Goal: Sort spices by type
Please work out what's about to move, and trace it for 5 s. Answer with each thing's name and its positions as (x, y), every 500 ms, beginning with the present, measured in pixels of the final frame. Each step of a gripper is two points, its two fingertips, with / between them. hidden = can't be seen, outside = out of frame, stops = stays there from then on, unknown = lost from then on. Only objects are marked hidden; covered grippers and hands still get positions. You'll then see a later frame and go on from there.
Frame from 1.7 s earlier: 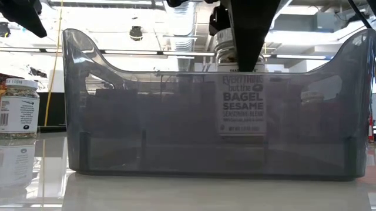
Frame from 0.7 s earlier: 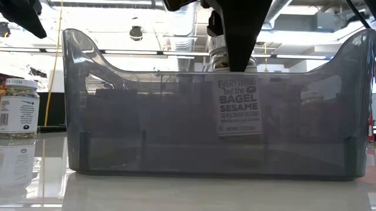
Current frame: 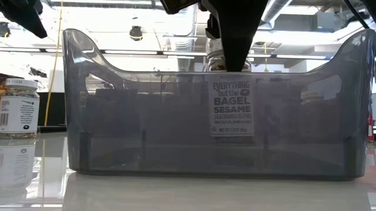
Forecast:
robot's left gripper: (44, 35)/(22, 6) (44, 35)/(22, 6) (44, 35)/(22, 6) (44, 35)/(22, 6) (44, 35)/(22, 6) (40, 35)/(15, 5) (59, 25)/outside (95, 39)/(106, 9) outside outside outside
robot's right gripper: (239, 88)/(235, 91) (241, 88)/(236, 91) (241, 88)/(236, 91) (241, 88)/(236, 90) (237, 75)/(237, 82) outside/(244, 14) outside/(319, 25) (351, 31)/(330, 51) (344, 30)/(323, 47) (338, 30)/(324, 51) (314, 24)/(308, 49)

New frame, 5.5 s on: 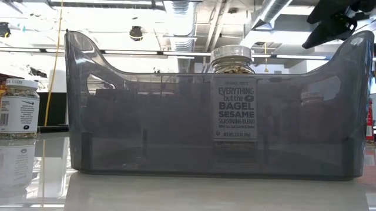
red-labeled spice jar: hidden hidden hidden hidden hidden hidden (140, 16) (164, 48) (184, 96) hidden hidden
robot's left gripper: outside outside outside outside outside outside (76, 17)/(83, 2) (169, 46)/(173, 41) (182, 91)/(182, 90) (175, 104)/(174, 104) (172, 115)/(172, 116)
robot's right gripper: (312, 28)/(307, 52) (314, 30)/(308, 53) (314, 32)/(308, 54) (315, 32)/(308, 54) (317, 35)/(308, 55) (318, 36)/(307, 53) (311, 40)/(302, 55) (299, 45)/(297, 59) (288, 49)/(293, 64) stops

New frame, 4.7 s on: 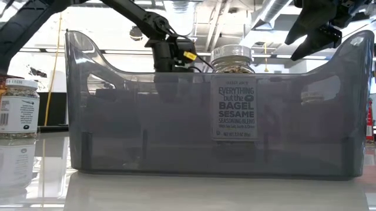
white-lidded bagel seasoning jar: (313, 117) (313, 117) (313, 117) (313, 117) (313, 117) (313, 117) (313, 117) (316, 116) (308, 79) (292, 24) (280, 1)
robot's left gripper: (173, 113)/(172, 113) (172, 115)/(172, 116) (175, 101)/(175, 101) (165, 81)/(166, 76) (137, 74)/(142, 68) (133, 73)/(139, 65) (133, 73)/(139, 64) (133, 73)/(139, 64) (133, 72)/(141, 62) (127, 59)/(135, 44) (95, 58)/(93, 41)
robot's right gripper: (287, 49)/(294, 64) (288, 49)/(294, 64) (287, 49)/(294, 64) (279, 48)/(291, 66) (270, 59)/(283, 70) (296, 66)/(290, 69) (325, 98)/(302, 98) (342, 120)/(316, 119) (321, 96)/(310, 96) (296, 13)/(288, 26) outside

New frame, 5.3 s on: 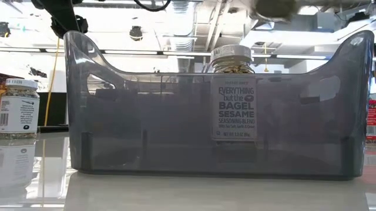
white-lidded bagel seasoning jar: (276, 0) (300, 26) (275, 57) (281, 77) (285, 93) (282, 92) stops
red-labeled spice jar: (371, 120) (371, 120) (371, 120) (371, 120) (371, 120) (371, 120) (371, 120) (371, 120) (371, 120) (369, 119) (362, 118)
robot's left gripper: (86, 55)/(78, 36) (80, 51)/(66, 31) (79, 51)/(65, 31) (81, 51)/(67, 31) (81, 51)/(68, 32) (81, 51)/(68, 32) (84, 51)/(73, 32) (99, 54)/(94, 39) (110, 62)/(113, 52) (115, 66)/(120, 59) (115, 67)/(119, 59)
robot's right gripper: outside (300, 19)/(287, 45) (277, 59)/(269, 74) (302, 66)/(279, 83) (321, 65)/(293, 79) (296, 6)/(286, 39) outside (352, 39)/outside (354, 89)/outside (345, 116)/outside (325, 120)/(346, 120)

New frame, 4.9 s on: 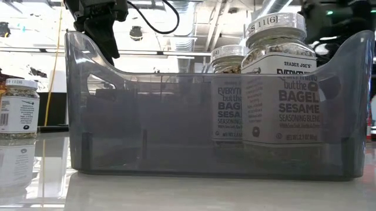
red-labeled spice jar: (362, 118) hidden (210, 74) hidden hidden hidden hidden hidden hidden hidden hidden
robot's left gripper: (115, 67)/(119, 59) (115, 67)/(119, 58) (115, 67)/(120, 58) (116, 66)/(123, 58) (117, 66)/(125, 58) (117, 66)/(126, 57) (119, 65)/(127, 56) (124, 64)/(136, 58) (114, 65)/(123, 63) (110, 86)/(115, 87) (108, 102)/(110, 105)
robot's right gripper: (338, 123)/(361, 121) (246, 61)/(256, 65) (210, 80)/(214, 81) (205, 104)/(207, 103) (201, 109)/(202, 108) (204, 116)/(206, 114) (205, 114)/(206, 111) (223, 74)/(228, 77) (255, 68)/(265, 73) (290, 85)/(306, 91) (292, 87)/(310, 95)

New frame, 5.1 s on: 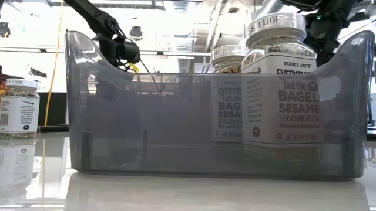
orange-labeled spice jar: hidden hidden hidden (160, 26) (173, 59) (174, 92) (175, 104) (178, 103) (177, 110) stops
robot's left gripper: (107, 105)/(109, 108) (102, 108)/(103, 108) (109, 75)/(109, 75) (152, 23)/(152, 23) (178, 50)/(178, 50) (179, 86)/(179, 86) (179, 95)/(179, 95) (188, 94)/(188, 94) (182, 101)/(182, 101) (183, 101)/(183, 101) (186, 96)/(186, 96)
robot's right gripper: (291, 86)/(309, 95) (285, 85)/(303, 93) stops

